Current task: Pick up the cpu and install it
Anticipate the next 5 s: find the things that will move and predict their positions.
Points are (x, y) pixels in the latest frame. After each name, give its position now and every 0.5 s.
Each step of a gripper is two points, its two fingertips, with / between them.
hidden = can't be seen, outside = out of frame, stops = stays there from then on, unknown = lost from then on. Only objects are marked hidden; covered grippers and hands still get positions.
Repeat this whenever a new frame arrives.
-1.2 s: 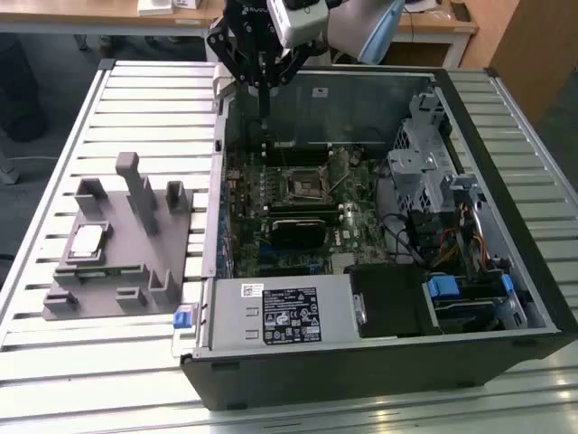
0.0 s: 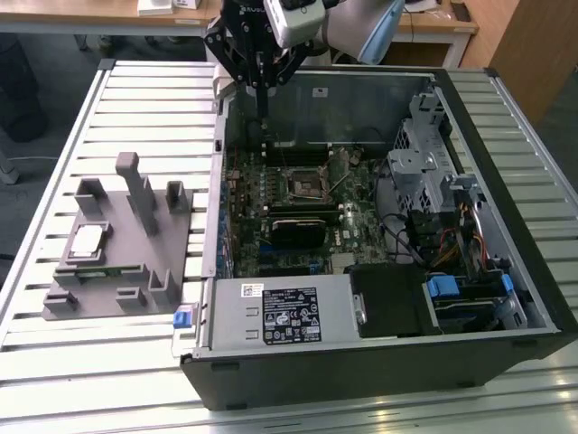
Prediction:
black two-finger robot gripper: (260, 118)/(266, 118) (259, 118)/(264, 118) (258, 118)/(263, 118) (257, 118)/(262, 118) (256, 118)/(261, 118) (255, 118)/(260, 118) (254, 118)/(259, 118) (252, 118)/(258, 118) (249, 119)/(255, 119) (245, 119)/(251, 119) (241, 119)/(247, 119)

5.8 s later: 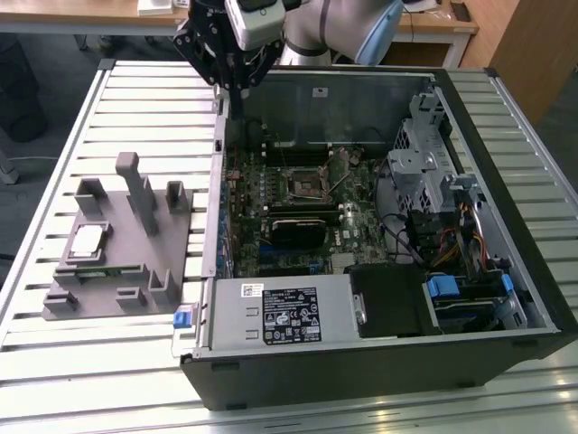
black two-finger robot gripper: (235, 119)/(240, 119) (227, 121)/(232, 121) (219, 122)/(224, 122) (210, 124)/(216, 123) (200, 125)/(207, 124) (191, 127)/(198, 126) (183, 128)/(189, 127) (173, 129)/(179, 128) (162, 130)/(168, 129) (150, 132)/(157, 131) (139, 133)/(145, 132)

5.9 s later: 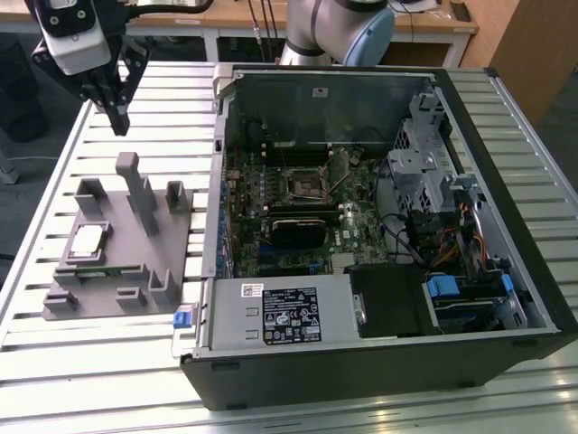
black two-finger robot gripper: (118, 136)/(125, 135) (107, 137)/(114, 136) (97, 138)/(103, 137) (84, 140)/(90, 139) (71, 141)/(78, 140) (60, 143)/(67, 142) (52, 144)/(59, 143) (45, 145)/(52, 144) (37, 146)/(44, 145) (30, 147)/(37, 146) (28, 149)/(36, 148)

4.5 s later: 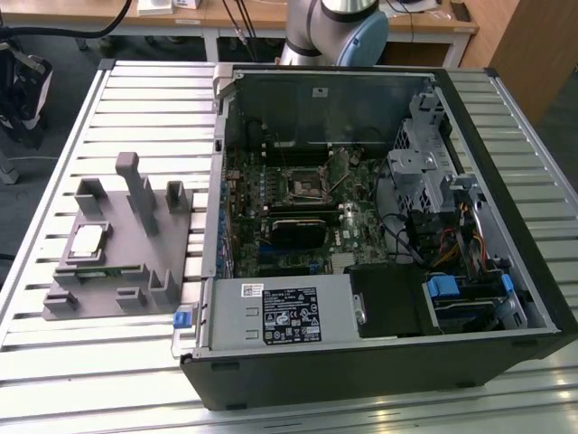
black two-finger robot gripper: (30, 147)/(37, 146) (28, 149)/(36, 148) (22, 151)/(35, 151) (16, 155)/(36, 155) (10, 159)/(41, 159) (9, 165)/(48, 165) (10, 171)/(56, 170) (13, 177)/(64, 176) (17, 181)/(69, 181) (20, 183)/(72, 184) (22, 185)/(74, 186)

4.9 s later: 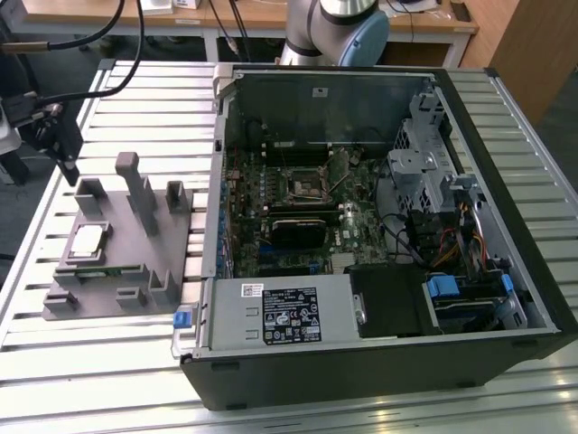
black two-finger robot gripper: (22, 184)/(73, 185) (24, 188)/(75, 188) (27, 192)/(78, 192) (30, 196)/(80, 197) (33, 200)/(82, 201) (36, 206)/(85, 207) (39, 212)/(87, 212) (42, 217)/(89, 216) (45, 222)/(92, 221) (48, 226)/(95, 224) (51, 230)/(97, 228)

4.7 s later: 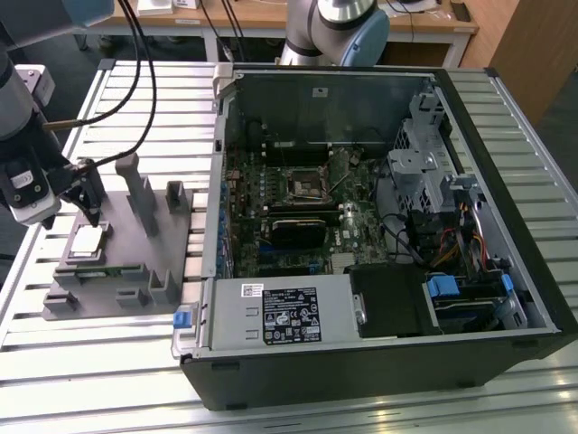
black two-finger robot gripper: (49, 228)/(96, 226) (52, 232)/(98, 230) (56, 235)/(100, 234) (61, 238)/(103, 237) (64, 240)/(103, 239) (68, 242)/(103, 242) stops

